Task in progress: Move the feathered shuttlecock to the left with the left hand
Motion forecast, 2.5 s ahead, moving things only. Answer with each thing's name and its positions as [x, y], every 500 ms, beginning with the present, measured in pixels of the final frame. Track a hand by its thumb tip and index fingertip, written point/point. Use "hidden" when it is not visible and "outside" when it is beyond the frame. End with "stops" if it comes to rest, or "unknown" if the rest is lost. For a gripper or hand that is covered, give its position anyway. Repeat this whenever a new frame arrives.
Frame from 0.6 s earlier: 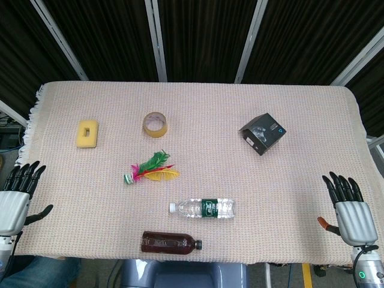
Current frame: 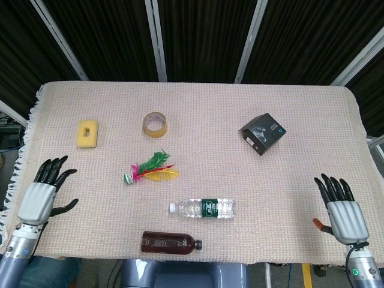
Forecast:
colorful feathered shuttlecock: [151, 170] [151, 170] [151, 170] [151, 170] [143, 169] [106, 180]
left robot hand: [77, 200]/[76, 170] [124, 182]/[125, 167] [147, 178]/[149, 163] [162, 174]/[162, 166] [154, 169]/[151, 165] [101, 183]/[99, 176]

